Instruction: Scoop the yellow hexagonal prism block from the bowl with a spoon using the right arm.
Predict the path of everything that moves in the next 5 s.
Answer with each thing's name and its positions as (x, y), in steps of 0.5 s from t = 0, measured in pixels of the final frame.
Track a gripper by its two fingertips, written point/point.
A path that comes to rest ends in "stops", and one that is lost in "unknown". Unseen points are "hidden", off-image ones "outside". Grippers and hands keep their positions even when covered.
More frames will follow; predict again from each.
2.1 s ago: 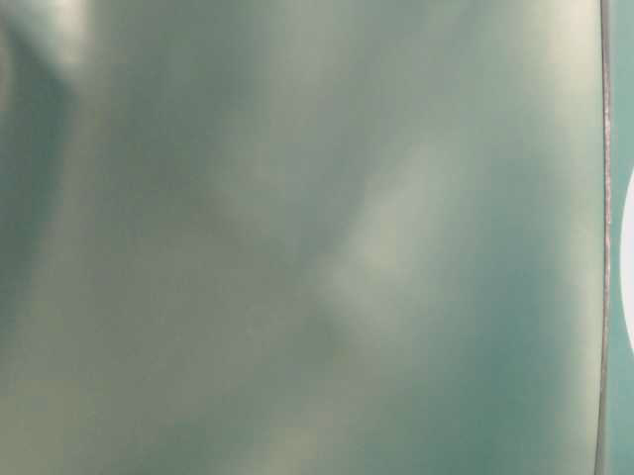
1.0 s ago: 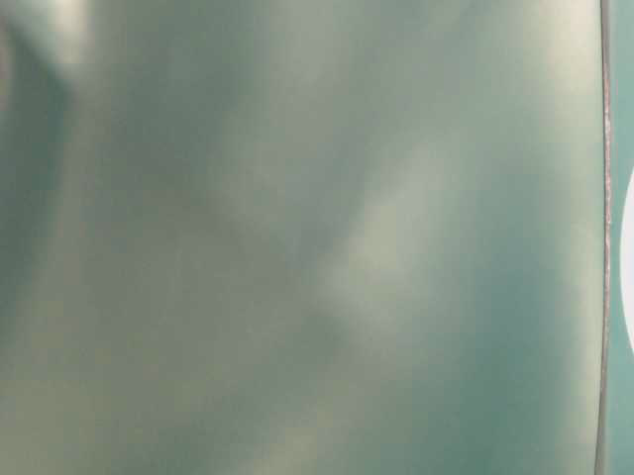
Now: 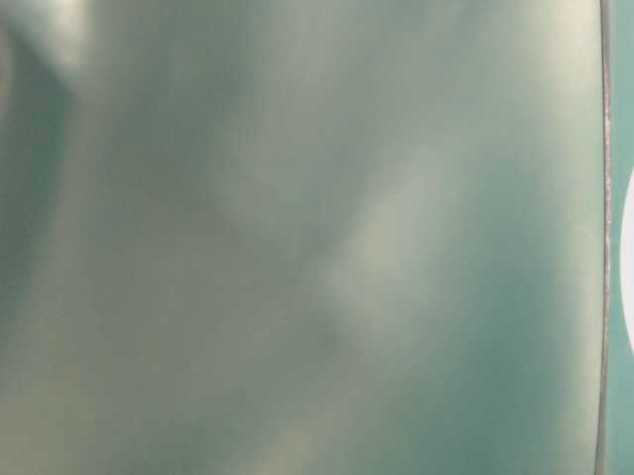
robot's right gripper: outside outside outside outside outside outside outside outside outside outside/(586, 9) (554, 33)/(549, 51)

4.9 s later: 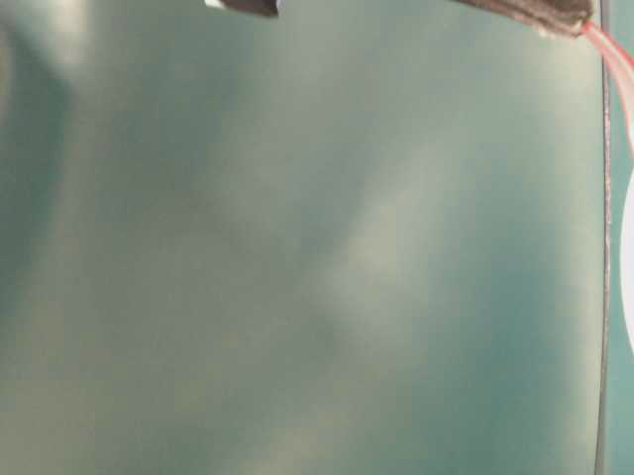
red plastic spoon: (614, 61) (594, 84) (590, 124) (589, 117) (596, 124) (592, 157) (577, 196) (570, 215) (588, 174) (595, 143) hidden
robot's right gripper: (567, 16)/(560, 39) (546, 77)/(545, 87) (593, 136)/(585, 142) (629, 138)/(616, 143) outside outside/(620, 211) (577, 253)/(566, 245) (508, 196)/(505, 196) (540, 159)/(538, 154) (626, 157)/(616, 150) outside

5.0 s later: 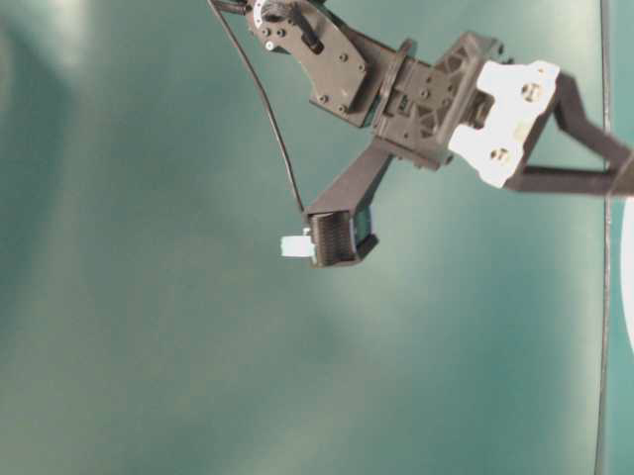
red plastic spoon: hidden hidden hidden hidden hidden hidden hidden hidden (499, 237) (394, 218) (387, 217)
yellow hexagonal prism block: hidden hidden hidden hidden hidden hidden hidden hidden (509, 304) (395, 283) (387, 281)
robot's right gripper: outside (617, 250)/(606, 235) (617, 250)/(606, 235) (626, 241)/(613, 227) outside/(629, 217) outside outside outside (458, 199)/(462, 195) (337, 170)/(350, 170) unknown

